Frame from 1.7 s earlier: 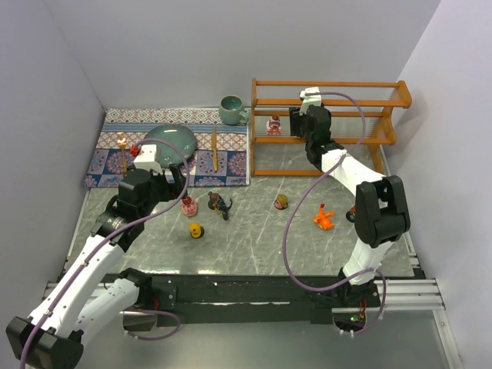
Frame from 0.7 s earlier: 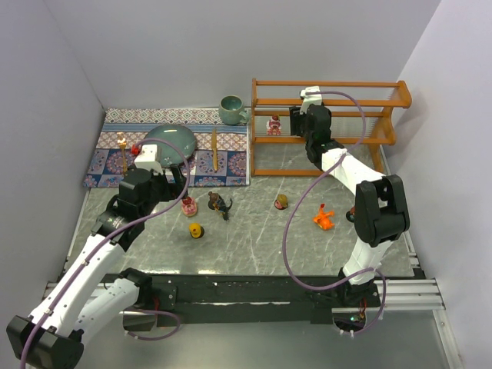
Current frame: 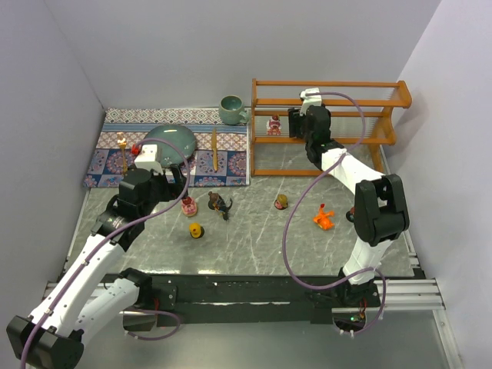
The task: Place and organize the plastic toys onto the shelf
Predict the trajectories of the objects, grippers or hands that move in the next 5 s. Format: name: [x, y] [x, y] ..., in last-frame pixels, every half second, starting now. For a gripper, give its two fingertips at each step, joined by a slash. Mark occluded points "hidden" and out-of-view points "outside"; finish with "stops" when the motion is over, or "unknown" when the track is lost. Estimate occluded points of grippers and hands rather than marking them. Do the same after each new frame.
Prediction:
pink strawberry bear toy: [189, 206] [189, 206] [189, 206] [189, 206] [189, 206] hidden hidden hidden hidden [264, 246] [263, 248]
robot's left gripper: [160, 179]/[187, 179] [160, 179]/[187, 179] [159, 179]/[186, 179] [157, 180]/[184, 178] [159, 194]/[182, 184] [171, 212]/[192, 200] [177, 211]/[195, 204] [183, 212]/[197, 208] [223, 207]/[237, 212] [255, 237]/[261, 252] [257, 242]/[259, 259]
robot's right gripper: [294, 123]/[312, 120] [292, 124]/[312, 121] [292, 129]/[316, 126] [300, 139]/[326, 137] [293, 176]/[316, 173] [292, 180]/[314, 177] [292, 181]/[314, 177] [291, 181]/[312, 178] [279, 195]/[297, 187] [267, 225]/[280, 213] [261, 242]/[268, 228]

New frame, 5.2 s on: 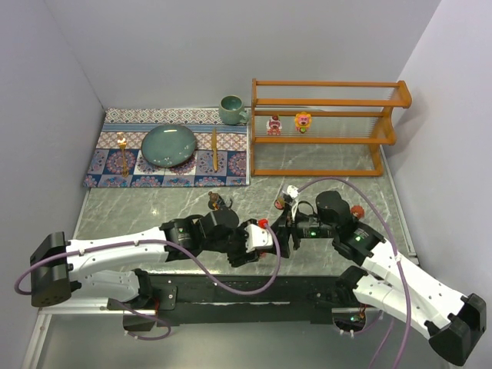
pink strawberry bear toy: [262, 249] [262, 249] [261, 250] [263, 245] [277, 221] [291, 196] [311, 170] [331, 145] [342, 131] stops
robot's left gripper: [256, 242]/[258, 259] [257, 245]/[258, 262] [256, 245]/[256, 262] [254, 245]/[255, 261] [251, 220]/[260, 249] [191, 174]/[218, 181] [152, 182]/[180, 179] [147, 181]/[175, 177] [150, 181]/[177, 177] stops
robot's right gripper: [260, 248]/[265, 233] [259, 251]/[262, 238] [259, 251]/[261, 244] [261, 246]/[261, 246] [264, 236]/[264, 236] [297, 195]/[297, 195] [341, 154]/[341, 154] [349, 132]/[349, 132] [347, 130]/[347, 130] [347, 128]/[347, 128] [347, 125]/[347, 125]

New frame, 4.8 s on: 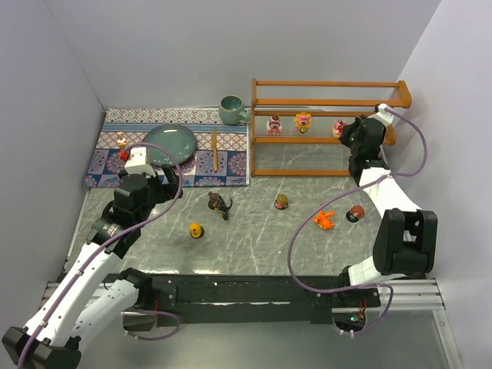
orange dragon toy: [324, 218] [324, 218] [324, 218] [324, 218] [324, 218] [324, 218] [324, 218] [324, 218] [323, 218] [317, 213] [312, 212]
robot's left gripper: [152, 181]/[179, 177] [153, 181]/[181, 177] [154, 181]/[181, 178] [154, 181]/[181, 178] [155, 181]/[182, 178] [160, 182]/[187, 181] [161, 182]/[187, 181] [174, 186]/[198, 188] [183, 190]/[206, 194] [187, 192]/[210, 197] [188, 193]/[211, 199]
robot's right gripper: [347, 128]/[347, 128] [345, 126]/[345, 126] [344, 126]/[345, 127] [340, 120]/[350, 126] [339, 121]/[359, 134] [314, 161]/[337, 170] [307, 195]/[329, 205] [320, 211]/[338, 226] [314, 214]/[329, 228] [316, 214]/[326, 223] [317, 218]/[322, 222]

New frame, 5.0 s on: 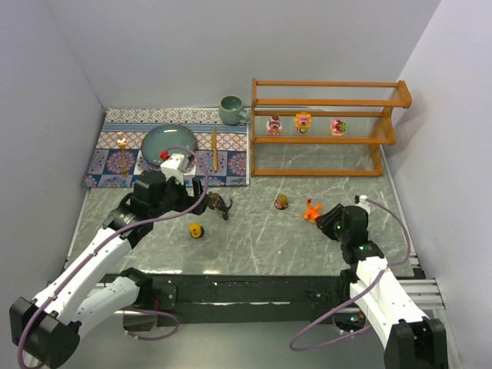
orange dragon toy: [312, 212] [313, 211] [311, 211] [312, 211] [314, 211] [313, 210] [308, 206] [304, 203] [300, 207] [302, 209] [305, 209]
robot's left gripper: [188, 193]/[211, 199] [189, 193]/[212, 199] [214, 206]/[236, 219] [264, 207]/[282, 228] [296, 207]/[308, 228] [305, 212]/[312, 224] [304, 213]/[305, 217] [298, 205]/[300, 207] stops
robot's right gripper: [317, 218]/[321, 222] [318, 218]/[319, 219] [313, 211]/[323, 217] [320, 201]/[340, 214] [326, 202]/[346, 216] [327, 202]/[345, 217] [324, 201]/[343, 215] [315, 203]/[332, 212] [303, 207]/[316, 212] [302, 206]/[311, 208] [303, 206]/[310, 207]

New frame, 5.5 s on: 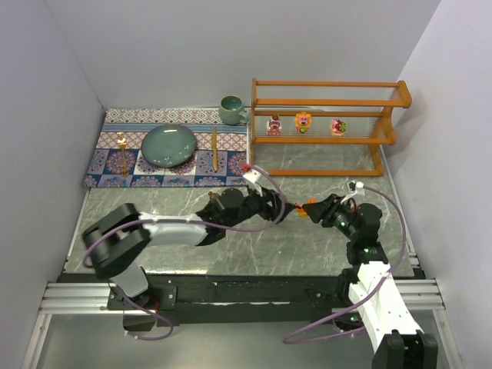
orange dragon toy: [305, 208] [286, 184] [277, 165] [271, 162] [258, 188] [253, 199] [253, 201] [251, 204] [251, 204] [250, 205] [249, 209]
robot's left gripper: [279, 194]/[295, 205] [215, 173]/[238, 172] [161, 174]/[187, 169] [167, 176]/[192, 173] [211, 192]/[230, 189] [233, 202]/[246, 196] [237, 205]/[246, 199] [243, 202]/[243, 202] [225, 200]/[235, 197] [231, 208]/[243, 215] [238, 212]/[242, 215]
robot's right gripper: [303, 205]/[310, 206] [282, 184]/[291, 181] [271, 162]/[281, 159] [265, 162]/[276, 159] [251, 193]/[260, 187] [247, 203]/[256, 197] [246, 204]/[256, 198] [245, 206]/[255, 201] [246, 205]/[256, 201] [245, 205]/[255, 201] [245, 212]/[255, 207]

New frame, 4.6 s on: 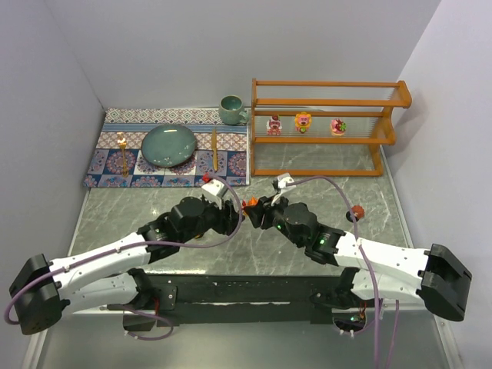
orange dragon toy: [250, 205] [248, 211] [247, 213] [247, 215] [248, 215] [253, 212] [271, 185] [270, 161] stops
robot's left gripper: [233, 209]/[244, 216] [240, 212]/[242, 214] [242, 215]/[242, 215] [242, 216]/[242, 216] [243, 216]/[243, 216] [236, 208]/[247, 219] [207, 182]/[236, 191] [161, 173]/[190, 174] [163, 176]/[191, 177] stops
robot's right gripper: [245, 207]/[255, 203] [245, 212]/[254, 207] [243, 212]/[257, 206] [248, 211]/[265, 206] [245, 215]/[258, 210] [251, 211]/[260, 208] [266, 184]/[276, 182] [266, 159]/[275, 157] stops

